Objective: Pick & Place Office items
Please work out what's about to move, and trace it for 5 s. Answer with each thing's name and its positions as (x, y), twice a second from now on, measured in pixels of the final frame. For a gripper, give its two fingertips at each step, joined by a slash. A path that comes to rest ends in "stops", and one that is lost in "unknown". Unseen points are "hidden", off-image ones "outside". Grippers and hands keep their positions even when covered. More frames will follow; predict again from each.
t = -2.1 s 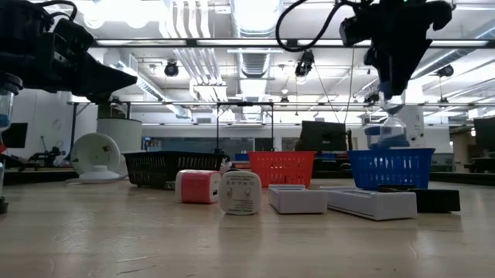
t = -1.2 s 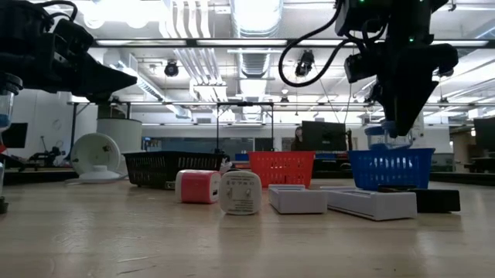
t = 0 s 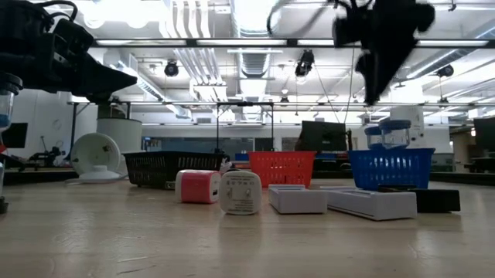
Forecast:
robot's left gripper: (135, 86)/(135, 86) (135, 87)/(134, 87) (135, 87)/(134, 87) (136, 88)/(135, 88) (136, 88)/(136, 88) (136, 87)/(136, 87) (140, 58)/(140, 58) outside (268, 11)/(268, 10) (334, 85)/(328, 85) (387, 110)/(359, 119)
robot's right gripper: (378, 91)/(369, 101) outside/(342, 1) (361, 1)/(361, 1) (384, 21)/(384, 21) (400, 23)/(400, 23) (395, 46)/(395, 46) (395, 46)/(395, 46) (395, 43)/(395, 43) (395, 47)/(395, 47) (395, 55)/(395, 55) (395, 62)/(395, 62)

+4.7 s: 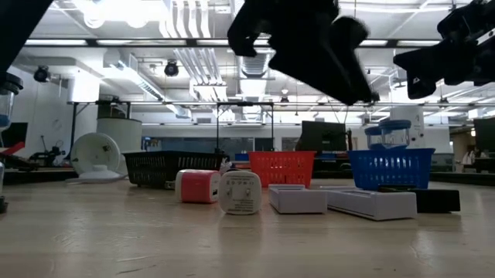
white battery charger: (368, 203) (368, 203) (366, 204) (364, 203) (353, 146) (340, 59) hidden (151, 6) (139, 24) (126, 39) (123, 31)
robot's left gripper: (367, 95)/(352, 100) (385, 132)/(351, 140) (382, 190)/(346, 205) (370, 200)/(341, 211) (372, 153)/(350, 157) outside outside outside (139, 29)/(136, 18) (133, 49)/(131, 39) (132, 48)/(128, 38)

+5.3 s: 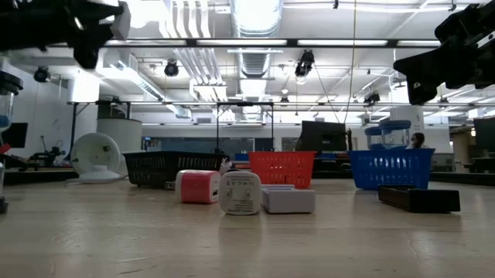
white battery charger: (120, 21) (153, 47) (186, 73) (183, 104) (180, 135) (176, 164) (174, 177) stops
robot's left gripper: (129, 24)/(126, 14) (160, 10)/(160, 2) (196, 74)/(195, 69) (192, 119)/(190, 117) (186, 142)/(183, 141) (183, 159)/(179, 160) (180, 169)/(175, 171) (181, 171)/(173, 174) (189, 127)/(181, 127) (187, 13)/(184, 8) (149, 20)/(149, 20)

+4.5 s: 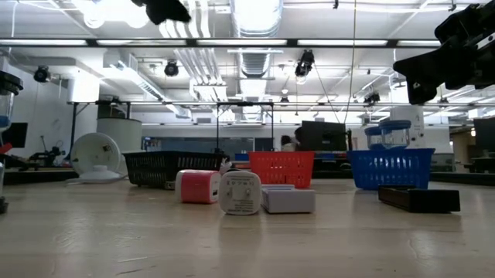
robot's left gripper: (187, 13)/(184, 8) (149, 20)/(149, 20) (138, 37)/(138, 37) (135, 43)/(135, 43) (137, 54)/(137, 53) (161, 22)/(160, 21) (205, 41)/(201, 36) (209, 110)/(192, 99) (211, 161)/(185, 158) (218, 191)/(191, 195) (214, 192)/(199, 194)

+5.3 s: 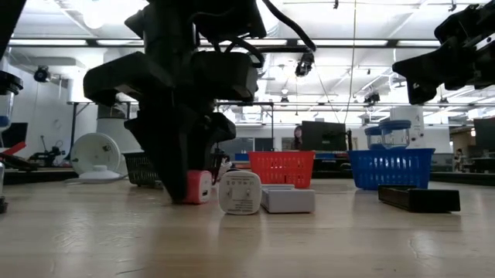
pink USB wall charger: (189, 187) (181, 105) (161, 9) (118, 3) (103, 11) (105, 24) (105, 23) (105, 23) hidden hidden hidden
robot's left gripper: (204, 191)/(190, 192) (218, 104)/(204, 97) (171, 9)/outside (124, 4)/outside (118, 29)/(108, 20) (118, 32)/(108, 23) (118, 32)/(108, 24) (120, 27)/(111, 17) outside outside (255, 16)/(257, 11)

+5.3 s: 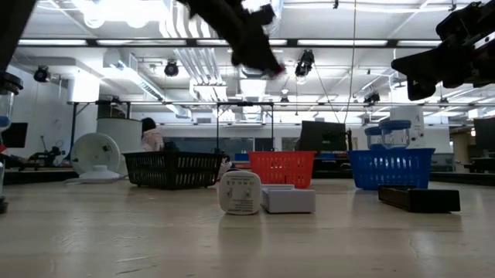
pink USB wall charger: (272, 70) (291, 136) (284, 168) (281, 177) stops
robot's left gripper: (275, 71)/(278, 69) (289, 131)/(292, 131) (287, 160)/(290, 161) (285, 167)/(288, 167) (284, 167)/(287, 168) (282, 165)/(286, 166) (267, 108)/(271, 106) (191, 12)/(191, 10) outside (137, 17)/(137, 17) (128, 41)/(128, 41)
robot's right gripper: (393, 65)/(392, 65) (392, 65)/(392, 65) (392, 65)/(392, 65) (392, 65)/(392, 65) (392, 65)/(392, 65) (392, 65)/(392, 65) (392, 64)/(392, 64) (392, 58)/(392, 58) (392, 51)/(392, 51) stops

